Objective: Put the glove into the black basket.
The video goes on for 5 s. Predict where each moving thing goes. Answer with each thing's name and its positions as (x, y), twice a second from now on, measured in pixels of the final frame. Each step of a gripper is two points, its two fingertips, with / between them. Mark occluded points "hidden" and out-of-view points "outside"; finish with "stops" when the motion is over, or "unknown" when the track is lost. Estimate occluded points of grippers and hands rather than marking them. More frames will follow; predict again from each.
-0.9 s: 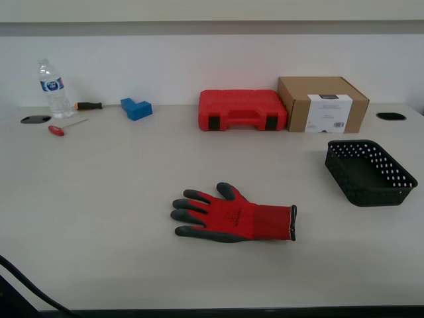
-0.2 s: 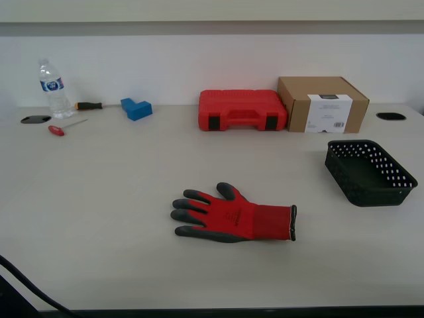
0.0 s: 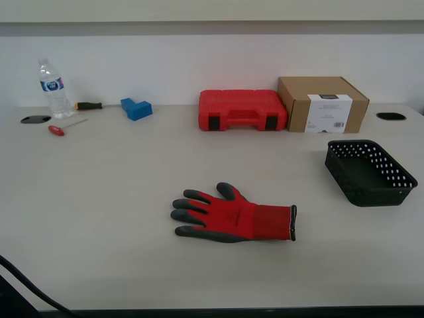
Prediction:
red and black work glove: (235, 216) (235, 216) (235, 216) (235, 216) (235, 216) (235, 216) (235, 218) (236, 220) (235, 216) (268, 135) (312, 124)
robot's right gripper: outside outside (252, 90)/(252, 90) (261, 146)/(261, 146) (242, 167)/(242, 167) (233, 196)/(233, 196) (240, 202)/(246, 200) (250, 228)/(262, 220) (255, 225)/(255, 224) (261, 126)/(261, 126) (383, 104)/(383, 103)

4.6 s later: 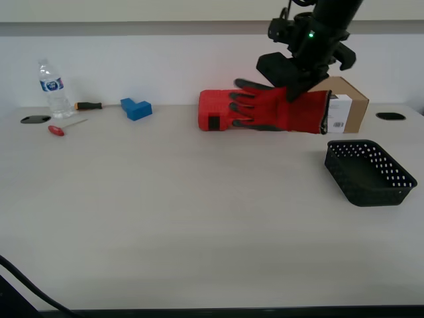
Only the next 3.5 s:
red and black work glove: (280, 109) (322, 130) (365, 150) (373, 161) stops
robot's right gripper: (285, 99)/(285, 99) (400, 119)/(400, 119) (376, 137)/(376, 137) (361, 148)/(380, 149) (369, 107)/(387, 107) stops

